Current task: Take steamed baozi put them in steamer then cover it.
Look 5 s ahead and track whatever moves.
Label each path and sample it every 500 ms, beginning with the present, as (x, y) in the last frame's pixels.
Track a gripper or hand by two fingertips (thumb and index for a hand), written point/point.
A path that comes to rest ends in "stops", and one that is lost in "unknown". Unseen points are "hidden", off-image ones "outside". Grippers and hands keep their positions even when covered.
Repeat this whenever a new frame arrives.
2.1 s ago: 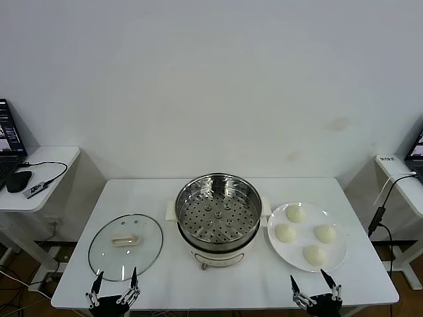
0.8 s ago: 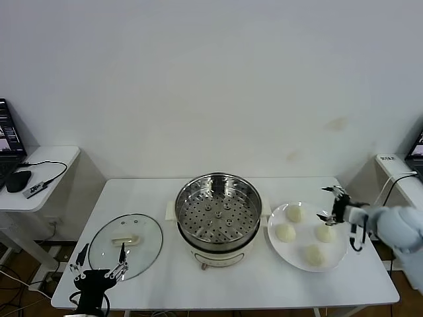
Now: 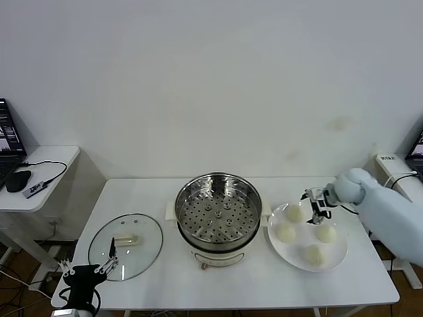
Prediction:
white baozi: (296, 213) (296, 213) (298, 208) (299, 203) (288, 174) (243, 167) (217, 180) (212, 185) (213, 188) (214, 191) (214, 192)
robot's left gripper: (79, 238)/(115, 236) (75, 239)/(110, 237) (73, 239)/(109, 237) (76, 237)/(112, 235) (81, 234)/(116, 233) (73, 235)/(110, 233) (65, 237)/(102, 234) (63, 237)/(100, 234) (62, 237)/(100, 234) (66, 233)/(104, 231) (73, 227)/(110, 227)
robot's right gripper: (301, 201)/(306, 223) (296, 204)/(301, 223) (296, 207)/(299, 220) (300, 197)/(303, 209) (289, 161)/(294, 175) (237, 162)/(245, 175) (208, 176)/(220, 185) (208, 188)/(221, 194) (206, 183)/(227, 192) (231, 163)/(249, 183) (284, 183)/(293, 208)

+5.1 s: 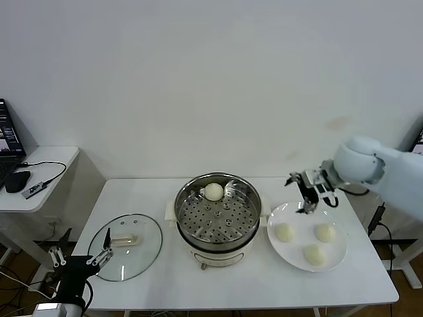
white baozi: (286, 232) (286, 232) (286, 232) (286, 232) (290, 224) (290, 208) (262, 172) (217, 187) (196, 202) (194, 208) (194, 209)
robot's left gripper: (73, 227)/(110, 226) (71, 226)/(108, 226) (67, 227)/(104, 226) (67, 227)/(104, 226) (67, 226)/(104, 225) (69, 223)/(106, 223) (70, 221)/(107, 220) (64, 219)/(102, 218) (64, 218)/(102, 217) (65, 219)/(103, 218) (71, 217)/(109, 216)
robot's right gripper: (288, 190)/(297, 215) (301, 215)/(307, 239) (291, 219)/(296, 242) (284, 223)/(288, 242) (285, 225)/(289, 239) (294, 199)/(298, 215) (257, 166)/(260, 184) (208, 179)/(210, 196) (195, 197)/(196, 214) (196, 195)/(199, 219) (234, 181)/(241, 206)

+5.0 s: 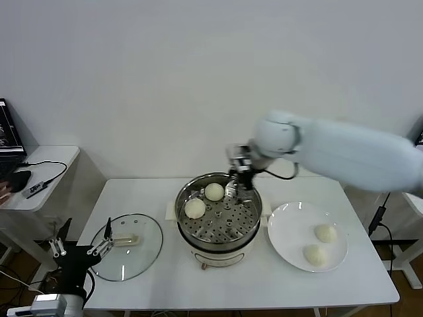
white baozi: (315, 255) (315, 255) (315, 255) (315, 255) (315, 255) (313, 234) (311, 213) (302, 198) (269, 204) (236, 210) (216, 216)
human hand: (0, 184)/(9, 182) (12, 172)/(28, 170) (13, 172)/(30, 170) (13, 172)/(30, 170) (13, 172)/(30, 170) outside outside outside outside outside outside
robot's left gripper: (71, 217)/(109, 216) (80, 220)/(117, 220) (80, 223)/(117, 224) (77, 224)/(114, 224) (76, 225)/(113, 224) (76, 224)/(113, 223) (78, 220)/(115, 220) (77, 220)/(114, 220) (68, 221)/(106, 220) (61, 224)/(100, 222) (61, 226)/(99, 223)
robot's right gripper: (234, 181)/(241, 206) (299, 205)/(307, 231) (325, 234)/(333, 261) (319, 241)/(327, 266) (315, 244)/(320, 264) (316, 244)/(321, 261) (319, 221)/(323, 238) (304, 180)/(307, 198) (248, 165)/(254, 182) (220, 194)/(232, 208) (209, 217)/(224, 228)

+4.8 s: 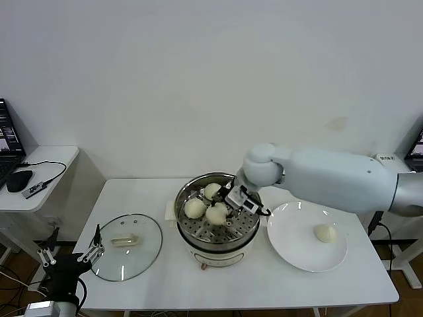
white baozi: (217, 214) (215, 219) (213, 224) (211, 228) stops
white baozi: (325, 233) (325, 233) (325, 233) (325, 233) (325, 233) (325, 233) (325, 233) (318, 216) (312, 200) (305, 183) (252, 181)
robot's left gripper: (60, 225)/(99, 223) (61, 226)/(100, 223) (63, 224)/(102, 221) (70, 218)/(108, 217) (78, 215)/(115, 216) stops
robot's right gripper: (213, 209)/(226, 220) (207, 223)/(222, 233) (208, 205)/(230, 221) (263, 179)/(275, 203) (319, 202)/(323, 227) (339, 218)/(340, 242) (330, 221)/(330, 242) (326, 224)/(326, 240) (327, 214)/(328, 228) (305, 176)/(306, 192) (253, 170)/(253, 187)

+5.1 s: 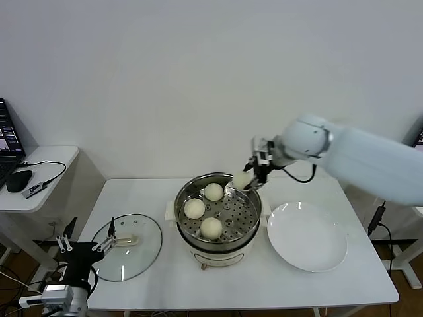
white baozi: (242, 180) (231, 203) (230, 209) stops
robot's left gripper: (78, 215)/(114, 216) (77, 215)/(112, 215) (77, 216)/(113, 216) (78, 216)/(114, 216) (80, 216)/(115, 216) (85, 216)/(120, 217) (84, 213)/(115, 223) (108, 228)/(118, 244) (119, 226)/(123, 243) (122, 218)/(125, 235) (121, 214)/(125, 229)
robot's right gripper: (245, 173)/(246, 190) (234, 196)/(234, 212) (233, 201)/(233, 218) (236, 196)/(236, 218) (238, 177)/(233, 203) (256, 149)/(236, 169) (335, 175)/(306, 180) (375, 218)/(342, 216) (386, 237)/(352, 233) (386, 244)/(352, 240) (381, 247)/(348, 243)

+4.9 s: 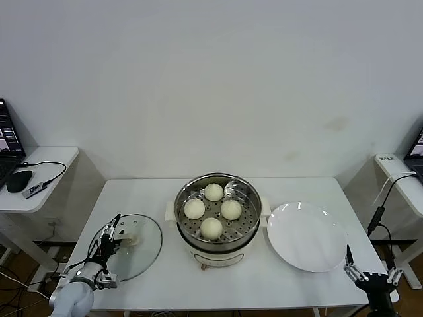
glass lid with cream handle: (126, 247) (122, 245) (121, 240) (128, 227) (136, 214) (148, 203) (182, 200) (210, 202) (218, 206) stops
robot's left gripper: (121, 213)/(125, 230) (122, 219)/(124, 226) (118, 216)/(118, 218) (96, 199)/(97, 201) (107, 178)/(108, 180) (145, 172)/(146, 174) (179, 169)/(180, 171) (208, 172)/(208, 174) (216, 176)/(216, 178) (216, 179)/(217, 181) (217, 179)/(218, 182)
robot's right gripper: (382, 247)/(349, 243) (379, 247)/(346, 244) (373, 245)/(340, 243) (365, 242)/(332, 241) (355, 241)/(323, 242) (335, 243)/(306, 245) (325, 246)/(297, 250) (324, 247)/(296, 251) (323, 249)/(296, 253) stops

